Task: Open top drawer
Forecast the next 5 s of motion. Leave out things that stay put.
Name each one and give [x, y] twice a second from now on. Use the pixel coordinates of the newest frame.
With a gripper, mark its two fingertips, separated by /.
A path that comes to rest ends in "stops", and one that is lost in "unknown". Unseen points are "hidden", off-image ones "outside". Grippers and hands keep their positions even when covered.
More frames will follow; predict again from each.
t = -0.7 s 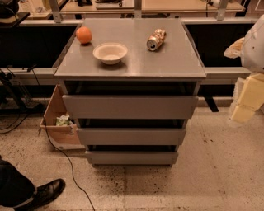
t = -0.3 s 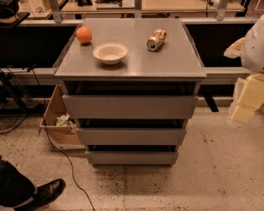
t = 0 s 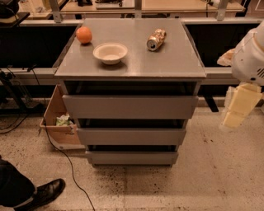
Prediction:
grey top drawer: [130, 101] [130, 101] [130, 101] [130, 101] [130, 101] [130, 101] [130, 101] [130, 101] [130, 103] [130, 106] [130, 110]
robot gripper with yellow fingers: [217, 63]/[225, 129] [200, 81]/[205, 137] [189, 91]/[192, 142] [181, 95]/[183, 144] [174, 97]/[173, 143] [165, 93]/[161, 136] [160, 90]/[154, 130] [158, 90]/[151, 127] [160, 96]/[154, 126] [160, 103]/[156, 125] [158, 113]/[157, 131]

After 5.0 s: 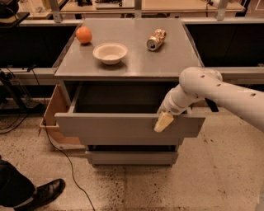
grey top drawer: [130, 110] [130, 114] [130, 117] [130, 123] [130, 131] [130, 131] [130, 131] [129, 132] [129, 135] [129, 137] [129, 138]
robot gripper with yellow fingers: [158, 113]/[157, 131] [167, 118]/[169, 158] [170, 125]/[173, 165] [171, 137]/[174, 162] [176, 155]/[178, 157] [176, 140]/[177, 143] [169, 139]/[170, 142] [160, 146]/[162, 149] [155, 155]/[158, 158] [152, 161]/[155, 165] [154, 154]/[156, 158]

